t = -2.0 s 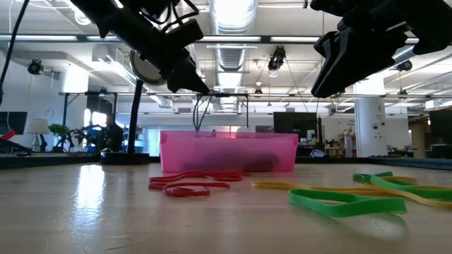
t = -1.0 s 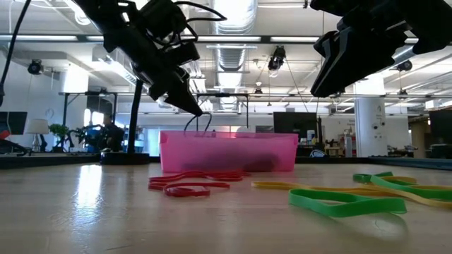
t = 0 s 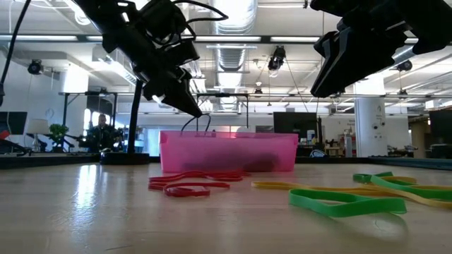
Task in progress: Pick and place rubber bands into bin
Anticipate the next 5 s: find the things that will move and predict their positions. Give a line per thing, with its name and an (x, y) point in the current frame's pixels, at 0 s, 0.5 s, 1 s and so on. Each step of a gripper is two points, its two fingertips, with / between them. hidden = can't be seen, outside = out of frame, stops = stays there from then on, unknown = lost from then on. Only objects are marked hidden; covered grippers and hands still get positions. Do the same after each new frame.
small green rubber band: (373, 177) (373, 177) (373, 177) (373, 177) (373, 177) (373, 177) (373, 177) (371, 176) (367, 170) (341, 137) (285, 102)
robot's left gripper: (198, 115)/(198, 115) (199, 113)/(199, 113) (202, 111)/(202, 111) (201, 113)/(201, 115) (193, 106)/(191, 105) (188, 104)/(185, 102) (197, 98)/(194, 96) (197, 97)/(195, 94) (197, 98)/(195, 95) (197, 98)/(194, 96) (194, 102)/(192, 99)
robot's right gripper: (317, 97)/(314, 97) (317, 97)/(314, 97) (317, 98)/(314, 98) (317, 99)/(314, 99) (339, 102)/(333, 104) (376, 147)/(367, 148) (390, 160)/(381, 160) (388, 182)/(381, 180) (382, 179)/(381, 179) (366, 142)/(366, 142) (271, 84)/(271, 84)

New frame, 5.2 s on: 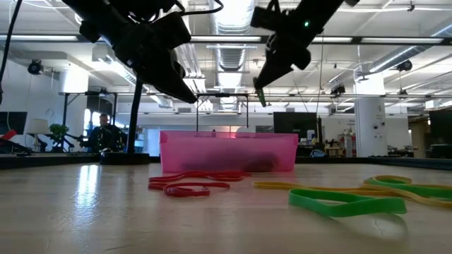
small green rubber band: (260, 92) (257, 121) (266, 158) stops
robot's left gripper: (194, 102)/(192, 99) (195, 101)/(193, 98) (196, 100)/(194, 97) (195, 99)/(193, 96) (170, 88)/(158, 80) (168, 49)/(151, 37) (170, 56)/(155, 46) (166, 69)/(151, 61) (167, 68)/(152, 59) (165, 71)/(150, 62) (165, 71)/(150, 63)
robot's right gripper: (256, 89)/(256, 89) (255, 108)/(256, 108) (270, 112)/(269, 114) (310, 97)/(304, 100) (351, 73)/(341, 80) outside/(432, 141) (417, 168)/(403, 167) (408, 185)/(397, 183) (406, 190)/(395, 188) (414, 192)/(404, 190) (413, 186)/(413, 186)

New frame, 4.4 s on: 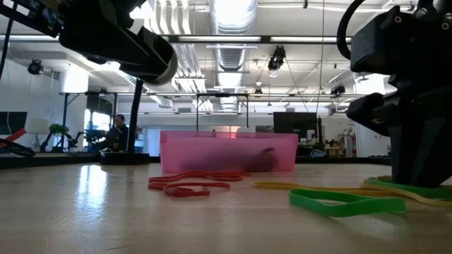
green rubber band: (414, 188) (412, 186) (411, 185) (411, 185) (411, 186) (411, 186) (411, 186) (411, 186) (411, 186) (409, 182) (391, 159)
robot's right gripper: (414, 191)/(402, 189) (411, 193)/(411, 193) (380, 118)/(380, 118) (365, 101)/(364, 101) (387, 153)/(375, 151) (373, 156)/(364, 155) (378, 172)/(370, 171) (377, 175)/(370, 174) (379, 179)/(373, 177) (384, 185)/(378, 184) (383, 186)/(383, 186)

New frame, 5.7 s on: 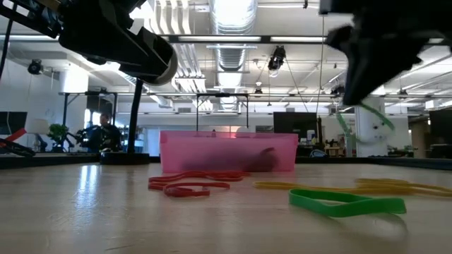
green rubber band: (364, 126) (303, 116) (254, 109) hidden hidden hidden hidden hidden hidden hidden hidden
robot's left gripper: (165, 71)/(150, 62) (165, 71)/(150, 62) (165, 71)/(150, 62) (165, 71)/(150, 62) (166, 70)/(151, 61) (180, 71)/(167, 63) (205, 139)/(201, 143) (194, 141)/(185, 140) (181, 176)/(168, 177) (187, 191)/(174, 189) (197, 178)/(182, 174)
robot's right gripper: (347, 108)/(347, 108) (271, 66)/(271, 66) (250, 104)/(250, 104) (250, 116)/(251, 116) (248, 118)/(252, 118) (244, 101)/(242, 103) (283, 14)/(271, 24) outside outside outside outside

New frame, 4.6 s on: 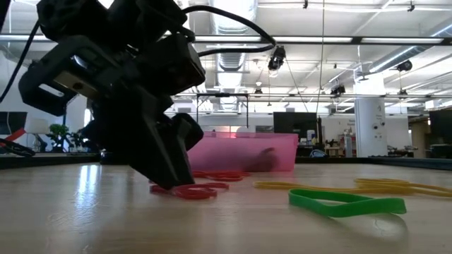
short red rubber band: (189, 190) (191, 191) (199, 190) (207, 188) (203, 140) (204, 73) (211, 87) hidden hidden hidden hidden
robot's left gripper: (188, 190)/(174, 188) (197, 181)/(183, 177) (223, 226)/(210, 228) (219, 231)/(217, 232) (218, 143)/(218, 143) (228, 51)/(228, 51) (225, 78)/(225, 78) (221, 85)/(221, 85) (219, 86)/(222, 87) (200, 100)/(195, 97) (185, 145)/(181, 145)

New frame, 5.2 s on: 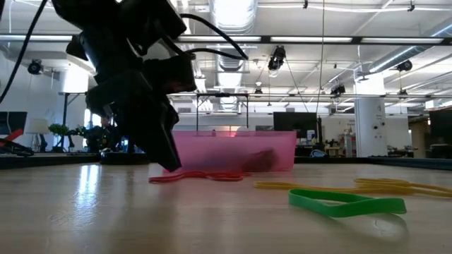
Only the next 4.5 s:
long red rubber band: (200, 176) (200, 176) (200, 176) (200, 176) (201, 176) (193, 178) (154, 182) (118, 186) (107, 186) (107, 186)
robot's left gripper: (175, 170)/(173, 171) (173, 160)/(170, 159) (156, 162)/(148, 163) (162, 158)/(154, 161) (169, 185)/(162, 190) (146, 194)/(136, 195) (79, 195)/(55, 192) outside (106, 153)/(95, 155) (178, 148)/(174, 152)

